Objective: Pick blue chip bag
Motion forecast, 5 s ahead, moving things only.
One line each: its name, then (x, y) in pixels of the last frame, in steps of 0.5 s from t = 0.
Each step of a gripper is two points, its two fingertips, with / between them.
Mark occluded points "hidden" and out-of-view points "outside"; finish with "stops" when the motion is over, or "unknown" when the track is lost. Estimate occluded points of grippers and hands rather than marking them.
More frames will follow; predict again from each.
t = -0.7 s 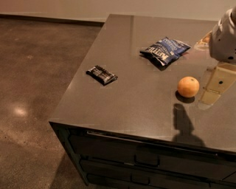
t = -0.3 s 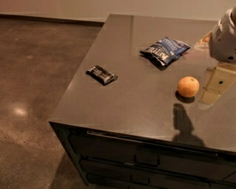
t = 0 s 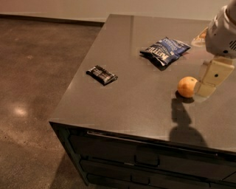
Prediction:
blue chip bag: (166, 51) (166, 51) (166, 51) (166, 51) (166, 51) (166, 51) (166, 51) (164, 49) (163, 46) (163, 44) (158, 41)
robot gripper: (199, 100)/(193, 44) (190, 81)/(187, 33) (178, 67)/(180, 25) (168, 64)/(175, 26) (161, 63)/(170, 28) (157, 63)/(166, 30) (156, 65)/(165, 34) (156, 61)/(165, 36) (159, 55)/(164, 39) (160, 49)/(162, 44) (157, 42)/(158, 39)

